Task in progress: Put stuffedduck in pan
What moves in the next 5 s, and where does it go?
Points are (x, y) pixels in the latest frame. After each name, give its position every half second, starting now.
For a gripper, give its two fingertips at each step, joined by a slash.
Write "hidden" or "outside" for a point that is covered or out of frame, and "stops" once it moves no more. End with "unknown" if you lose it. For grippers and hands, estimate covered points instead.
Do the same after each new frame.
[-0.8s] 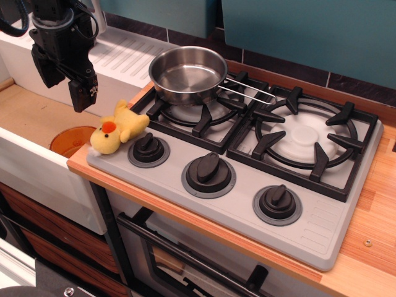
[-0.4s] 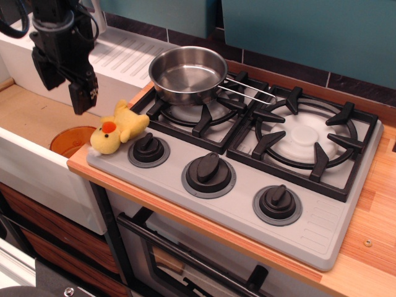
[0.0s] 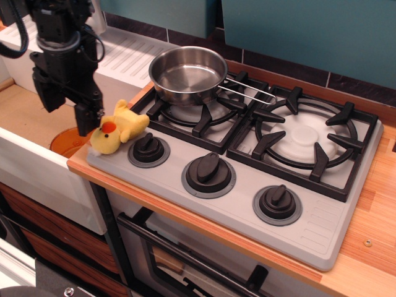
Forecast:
yellow stuffed duck: (118, 128) (119, 129) (119, 129) (119, 127) (118, 128) (114, 94) (120, 40) (156, 22) (173, 55) (176, 73) (176, 75)
black robot gripper: (53, 109)/(85, 134) (58, 106)/(95, 133) (81, 119)/(116, 145) (95, 131)/(123, 150) (96, 137)/(116, 152) (91, 101)/(111, 117) (96, 45)/(116, 62) (132, 27)/(151, 42) (143, 38)/(170, 58) (147, 40)/(178, 62) (152, 35)/(184, 56)

